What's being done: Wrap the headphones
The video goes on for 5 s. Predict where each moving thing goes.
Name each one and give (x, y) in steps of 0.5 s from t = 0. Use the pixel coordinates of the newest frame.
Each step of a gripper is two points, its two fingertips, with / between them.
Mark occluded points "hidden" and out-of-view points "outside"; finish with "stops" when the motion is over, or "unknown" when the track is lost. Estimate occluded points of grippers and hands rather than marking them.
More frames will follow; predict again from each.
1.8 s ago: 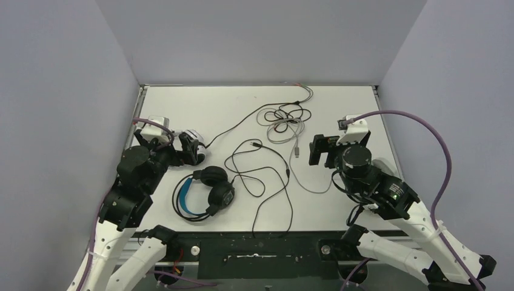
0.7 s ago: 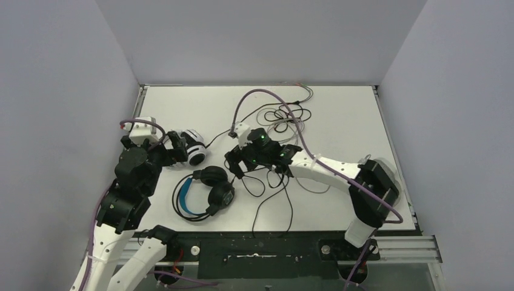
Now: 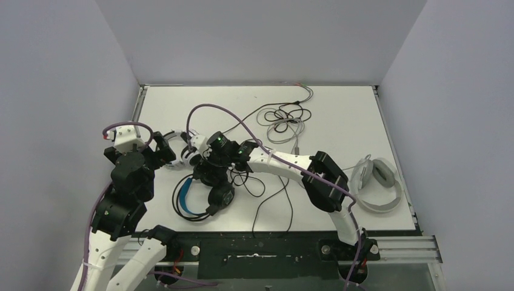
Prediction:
black and blue headphones: (206, 193) (206, 192) (228, 174) (246, 160) (242, 161) (238, 161) (231, 152) (223, 136) (214, 120) (211, 96) (169, 59)
robot's left gripper: (136, 148)/(166, 139) (141, 146)/(170, 138) (166, 140)/(194, 138) (200, 149)/(223, 152) (204, 154)/(225, 159) (200, 153)/(214, 157) (202, 153)/(204, 153) (188, 149)/(190, 150) (177, 121)/(179, 121) (182, 99)/(184, 99) (119, 70)/(121, 69)
robot's right gripper: (207, 179)/(216, 162) (210, 183)/(215, 169) (237, 170)/(241, 162) (265, 152)/(273, 146) (261, 155)/(269, 149) (253, 156)/(261, 150) (249, 160)/(269, 147) (284, 147)/(310, 139) (283, 158)/(301, 151) (256, 162)/(266, 153) (295, 145)/(296, 145)

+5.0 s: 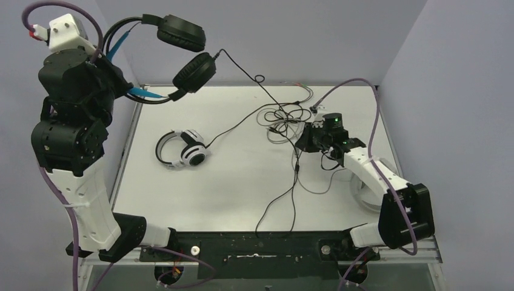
black and blue headphones: (165, 57) (154, 63) (127, 71) (155, 68) (180, 68) (200, 69) (202, 63) (201, 63) (201, 63) (192, 53) (169, 42)
robot's left gripper: (116, 70)/(118, 69) (99, 74)/(102, 73) (74, 88)/(77, 87) (99, 87)/(101, 86) (156, 83)/(158, 82) (171, 74)/(172, 73) (175, 69)/(176, 68) (174, 68)/(176, 68) (174, 69)/(175, 68) (173, 68)/(175, 68) (119, 55)/(121, 54)
robot's right gripper: (295, 145)/(297, 145) (282, 94)/(283, 93) (328, 145)/(330, 146) (328, 165)/(333, 166) (283, 153)/(300, 147) (256, 140)/(265, 127) (249, 136)/(258, 125) (267, 150)/(281, 146) (250, 147)/(263, 146) (252, 135)/(254, 136) (302, 156)/(304, 156)

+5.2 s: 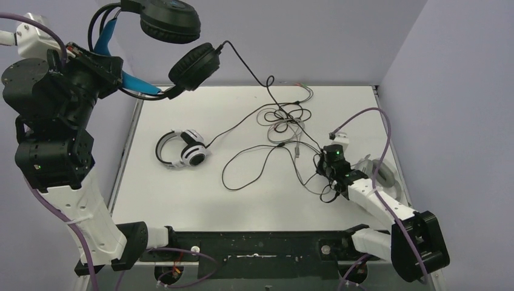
black and blue headphones: (161, 45) (191, 123) (198, 171) (187, 189) (185, 190) (210, 176) (184, 153) (166, 145) (166, 135) (182, 143) (205, 159)
robot's left gripper: (117, 58)/(119, 57) (152, 114)/(154, 114) (162, 172)/(164, 172) (150, 194)/(152, 193) (127, 203)/(129, 202) (181, 182)/(183, 181) (137, 156)/(139, 156) (116, 148)/(118, 148) (114, 134)/(117, 134) (119, 128)/(121, 128) (129, 123)/(132, 123)
robot's right gripper: (320, 163)/(321, 164) (349, 154)/(350, 155) (380, 141)/(381, 142) (388, 142)/(389, 143) (377, 142)/(378, 143) (302, 145)/(314, 144) (309, 160)/(331, 155) (309, 142)/(328, 147) (302, 158)/(324, 157) (243, 164)/(256, 149) (257, 157)/(258, 156)

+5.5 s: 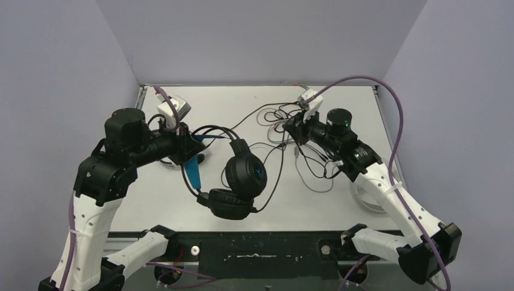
black and blue headphones: (229, 175) (235, 190) (243, 195) (241, 167) (235, 132) (234, 99) (233, 90) (230, 91) (229, 91) (226, 83) (219, 48)
robot's left gripper: (203, 144)/(204, 145) (222, 145)/(223, 147) (224, 158)/(226, 159) (201, 147)/(203, 147) (195, 128)/(197, 128) (192, 100)/(194, 100) (191, 97)/(193, 96) (185, 93)/(188, 93) (184, 93)/(186, 93) (183, 93)/(185, 93) (186, 51)/(187, 51)
robot's right gripper: (283, 125)/(284, 124) (258, 146)/(259, 145) (270, 131)/(271, 130) (258, 147)/(259, 146) (243, 162)/(244, 161) (240, 171)/(249, 163) (255, 165)/(270, 149) (246, 163)/(261, 152) (243, 159)/(255, 150) (238, 151)/(239, 151) (250, 179)/(251, 178)

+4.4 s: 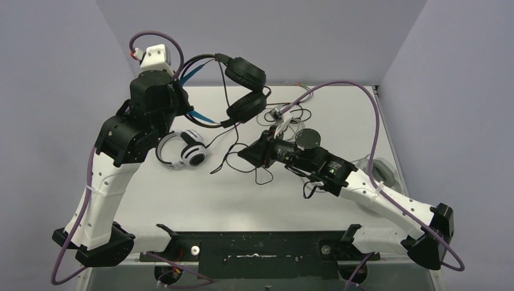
black and blue headphones: (228, 90) (220, 50) (217, 35) (228, 97) (241, 179) (240, 181) (239, 172) (242, 145) (247, 123) (247, 121) (246, 111)
robot's left gripper: (183, 93)/(185, 93) (184, 55)/(186, 54) (182, 43)/(184, 42) (196, 83)/(198, 83) (212, 157)/(213, 159) (210, 154)/(212, 155) (208, 152)/(209, 153) (204, 132)/(206, 132) (212, 109)/(214, 110) (209, 115)/(211, 115) (205, 109)/(207, 109)
robot's right gripper: (238, 153)/(242, 150) (247, 176)/(248, 176) (264, 176)/(265, 175) (289, 153)/(290, 153) (305, 125)/(306, 125) (303, 115)/(304, 116) (300, 114)/(301, 114) (277, 128)/(278, 128) (245, 157)/(246, 156) (241, 168)/(242, 166) (233, 175)/(237, 172)

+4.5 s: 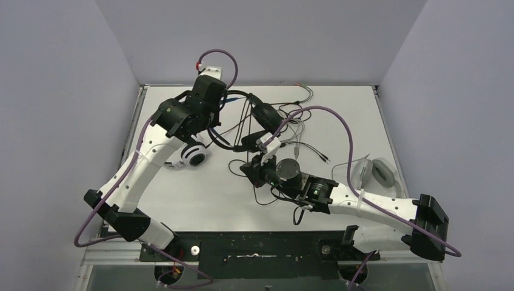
black and blue headphones: (247, 121) (246, 111) (244, 101) (240, 100) (238, 168) (231, 186) (232, 171) (241, 150) (245, 131) (247, 121) (247, 105)
robot's left gripper: (208, 115)/(210, 116) (205, 109)/(207, 109) (209, 109)/(211, 108) (207, 105)/(209, 104) (216, 137)/(217, 138) (211, 151)/(212, 153) (202, 139)/(204, 140) (202, 126)/(204, 127) (207, 116)/(209, 116) (210, 110)/(212, 110) (206, 105)/(208, 105)
robot's right gripper: (241, 167)/(242, 166) (233, 176)/(237, 172) (232, 174)/(244, 165) (234, 177)/(242, 171) (258, 154)/(259, 153) (281, 142)/(281, 142) (285, 150)/(286, 149) (262, 153)/(263, 153) (241, 153)/(242, 152) (236, 162)/(239, 159) (237, 172)/(248, 163)

